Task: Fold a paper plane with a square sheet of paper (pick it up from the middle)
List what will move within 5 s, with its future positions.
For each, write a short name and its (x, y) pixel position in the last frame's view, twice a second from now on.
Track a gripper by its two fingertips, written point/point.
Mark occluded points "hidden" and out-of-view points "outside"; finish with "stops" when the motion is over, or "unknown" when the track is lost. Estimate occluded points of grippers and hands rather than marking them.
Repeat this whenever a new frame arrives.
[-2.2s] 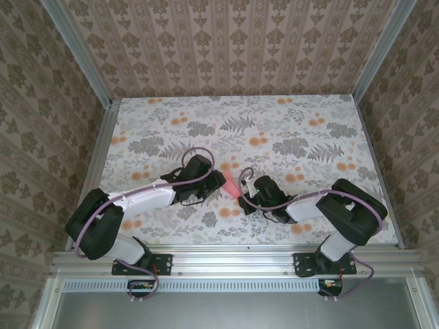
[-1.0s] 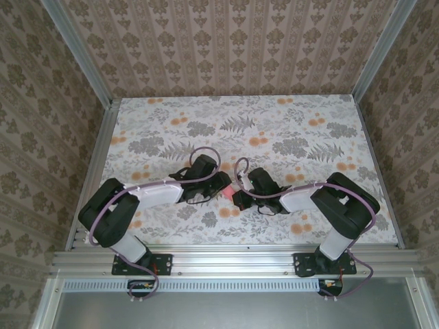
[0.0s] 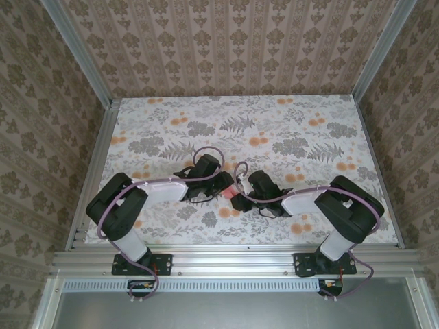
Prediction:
robot's left gripper: (224, 187)/(231, 182) (225, 186)/(231, 181) (225, 183)/(232, 178) (226, 186)/(233, 180) (225, 188)/(233, 183) (225, 188)/(233, 183) (225, 188)/(232, 183) (224, 188)/(232, 183) (220, 189)/(229, 184) (211, 189)/(220, 181) (213, 191)/(221, 185)

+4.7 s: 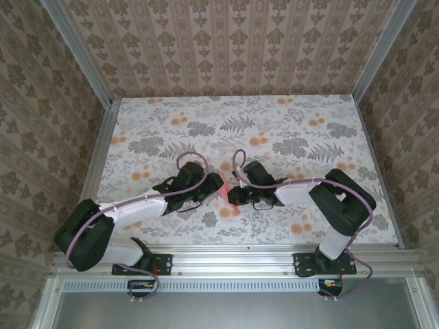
robot's left gripper: (211, 189)/(220, 181) (218, 188)/(226, 182) (222, 186)/(230, 180) (222, 185)/(230, 179) (223, 183)/(231, 178) (223, 183)/(231, 178) (223, 183)/(231, 178) (223, 181)/(232, 175) stops

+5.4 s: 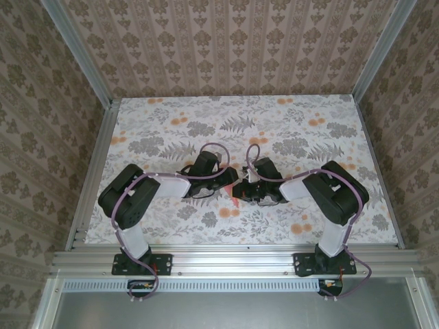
robot's right gripper: (230, 195)/(231, 195) (237, 192)/(238, 192) (231, 191)/(231, 191) (235, 195)/(235, 195) (236, 195)/(237, 196) (233, 195)/(234, 195) (239, 197)/(240, 197) (240, 196)/(241, 196) (238, 187)/(244, 188) (235, 189)/(243, 190) (237, 190)/(240, 190)

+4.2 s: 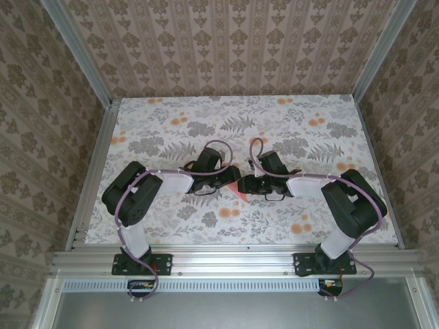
pink folded paper: (233, 183) (232, 183) (231, 183) (230, 183) (226, 184) (222, 184) (222, 183) (224, 180) (226, 178) (229, 182) (231, 182)
robot's left gripper: (230, 180)/(239, 176) (230, 180)/(239, 176) (230, 178)/(239, 173) (221, 177)/(231, 173) (200, 187)/(213, 181) (194, 186)/(206, 179) (193, 185)/(205, 177) (193, 185)/(205, 178) (194, 186)/(206, 178) (215, 180)/(225, 176) (226, 175)/(235, 171)
robot's right gripper: (238, 187)/(246, 188) (236, 189)/(242, 189) (238, 190)/(239, 190) (237, 193)/(237, 193) (236, 194)/(242, 194) (225, 200)/(232, 192) (223, 206)/(229, 197) (228, 198)/(230, 195) (234, 191)/(234, 191) stops

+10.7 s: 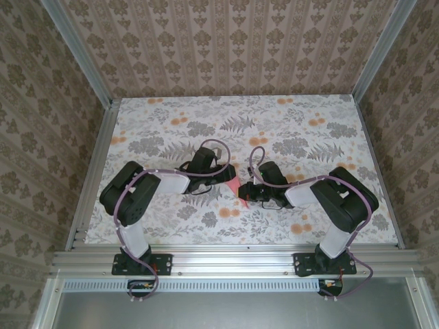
robot's left gripper: (224, 174)/(233, 172) (223, 170)/(231, 168) (217, 165)/(226, 163) (222, 157)/(230, 155) (231, 178)/(236, 177) stops
robot's right gripper: (237, 194)/(237, 194) (237, 194)/(237, 194) (237, 194)/(238, 194) (237, 193)/(238, 193) (239, 194)/(240, 194) (241, 193)/(245, 194) (240, 190)/(240, 190) (239, 195)/(239, 196) (240, 201)/(240, 201) (242, 203)/(242, 203) (247, 208)/(248, 208)

